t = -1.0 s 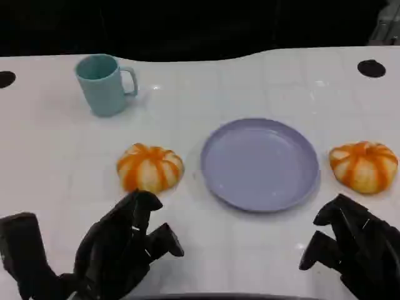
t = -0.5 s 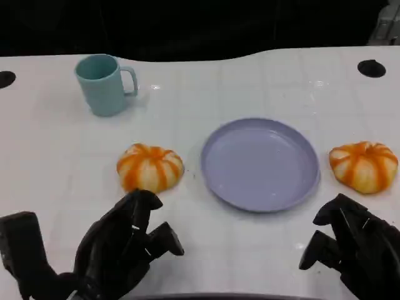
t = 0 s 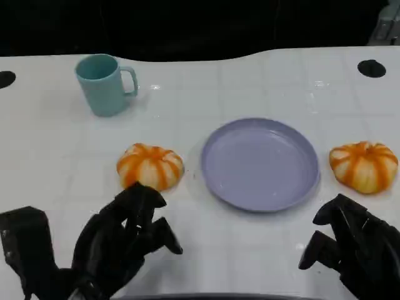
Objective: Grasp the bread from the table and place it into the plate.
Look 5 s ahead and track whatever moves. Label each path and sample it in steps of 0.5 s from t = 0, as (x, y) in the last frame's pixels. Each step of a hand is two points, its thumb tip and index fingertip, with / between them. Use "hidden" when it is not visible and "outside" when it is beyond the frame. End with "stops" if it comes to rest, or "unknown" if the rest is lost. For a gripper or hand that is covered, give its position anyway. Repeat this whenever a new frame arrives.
orange striped bread roll: (150, 169) (150, 169) (150, 169) (150, 169) (151, 168) (153, 169) (156, 163) (166, 140) (213, 110) (248, 132) (252, 150)
left black robot hand: (180, 252)/(164, 204) (181, 204)/(192, 168) (156, 206)/(181, 148) (150, 204)/(179, 146) (145, 199)/(174, 147) (145, 193)/(171, 148) (148, 184)/(171, 146) (158, 162)/(180, 127) (201, 132)/(226, 98) (235, 152)/(263, 117) (236, 165)/(267, 123)
right black robot hand: (301, 267)/(315, 222) (299, 259)/(313, 214) (300, 261)/(314, 215) (301, 265)/(316, 219) (302, 269)/(317, 223) (302, 271)/(317, 226) (302, 272)/(317, 226) (302, 271)/(317, 225) (301, 269)/(316, 224) (300, 270)/(315, 225) (298, 272)/(312, 227)

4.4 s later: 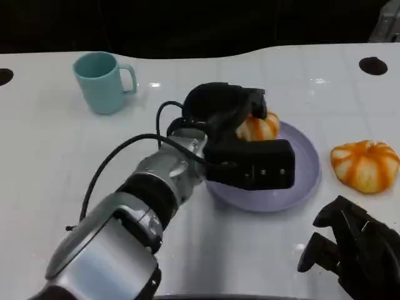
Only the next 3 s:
orange striped bread roll: (247, 128) (251, 147) (255, 165) (256, 172) stops
left black robot hand: (234, 149)/(262, 116) (236, 162)/(266, 122) (237, 175)/(269, 128) (235, 177)/(259, 129) (230, 172)/(240, 126) (226, 166)/(221, 124) (201, 218)/(184, 173)

